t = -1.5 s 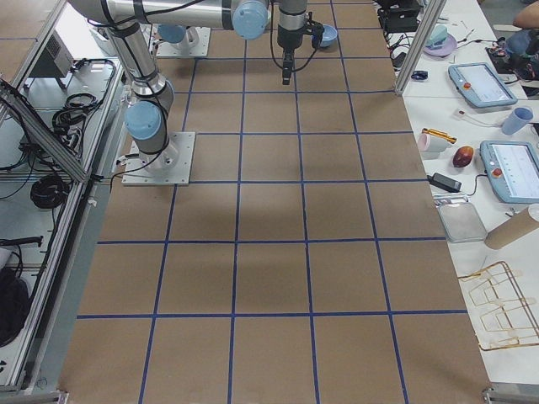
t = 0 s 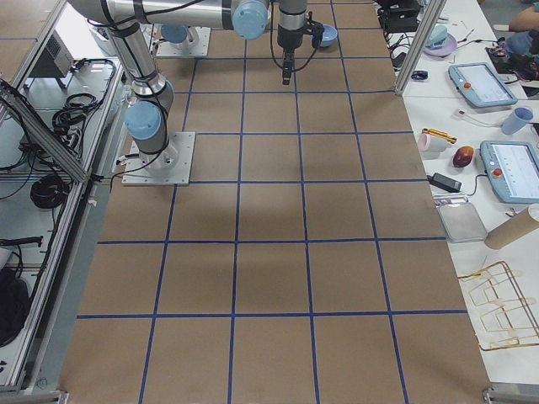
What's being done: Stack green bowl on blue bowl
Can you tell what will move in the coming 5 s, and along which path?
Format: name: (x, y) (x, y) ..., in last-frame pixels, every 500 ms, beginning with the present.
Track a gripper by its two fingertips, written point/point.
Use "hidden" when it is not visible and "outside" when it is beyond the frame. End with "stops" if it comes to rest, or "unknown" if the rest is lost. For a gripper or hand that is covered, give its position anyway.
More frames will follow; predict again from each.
robot's left gripper: outside outside outside outside/(252, 4) (249, 6)/(249, 12) (250, 11)/(249, 16) (250, 13)/(250, 18) (250, 15)/(250, 20) (250, 18)/(250, 21) stops

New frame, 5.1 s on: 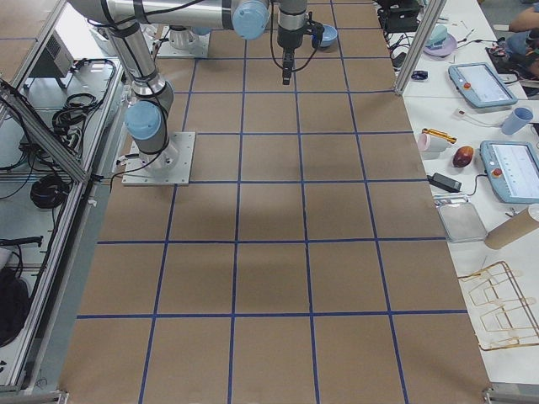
green bowl: hidden hidden hidden hidden hidden (317, 4) (322, 10) (328, 18) (328, 21) (327, 24) (326, 27)
robot's left gripper: (251, 19)/(251, 20) (253, 17)/(253, 17) (260, 7)/(260, 7) (276, 0)/(276, 1) (292, 3)/(292, 3) (306, 8)/(306, 8) (315, 14)/(315, 14) (317, 20)/(318, 20) stops

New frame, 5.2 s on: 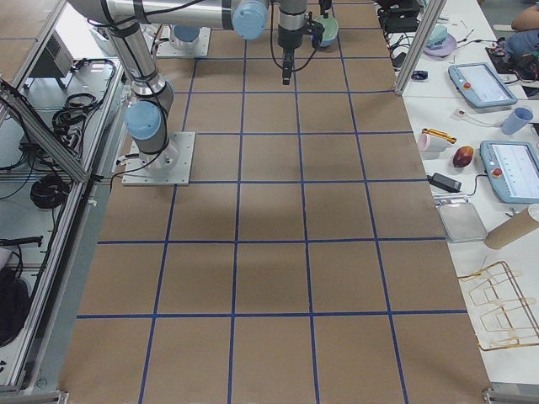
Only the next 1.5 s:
robot's left gripper: (315, 16)/(318, 18) outside/(313, 5) outside outside

